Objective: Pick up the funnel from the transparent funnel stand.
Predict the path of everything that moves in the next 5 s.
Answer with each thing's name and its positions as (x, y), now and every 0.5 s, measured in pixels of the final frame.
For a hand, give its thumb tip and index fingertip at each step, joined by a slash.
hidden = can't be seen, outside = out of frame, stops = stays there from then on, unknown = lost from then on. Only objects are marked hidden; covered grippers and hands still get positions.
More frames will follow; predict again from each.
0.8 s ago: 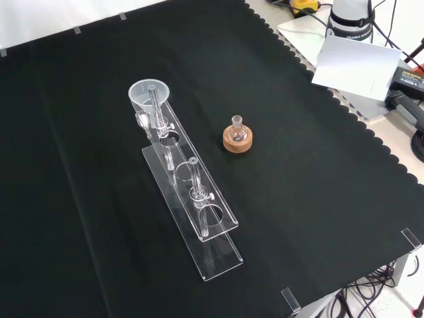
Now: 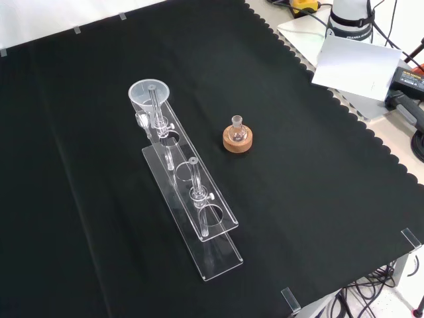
white five-fingered robot hand: outside outside outside (180, 15)/(131, 5) (182, 32)/(128, 22) (184, 60)/(123, 51) (188, 78)/(121, 73) (190, 88)/(121, 87) (188, 94)/(119, 97) (185, 98)/(118, 102) (184, 101)/(118, 105)

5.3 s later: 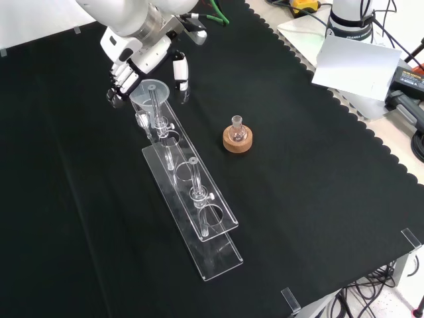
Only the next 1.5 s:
translucent plastic funnel: (149, 97) (149, 97) (148, 97) (146, 88)
white five-fingered robot hand: (184, 102)/(117, 106) (178, 104)/(119, 109) (172, 104)/(118, 105) (168, 97)/(115, 91)

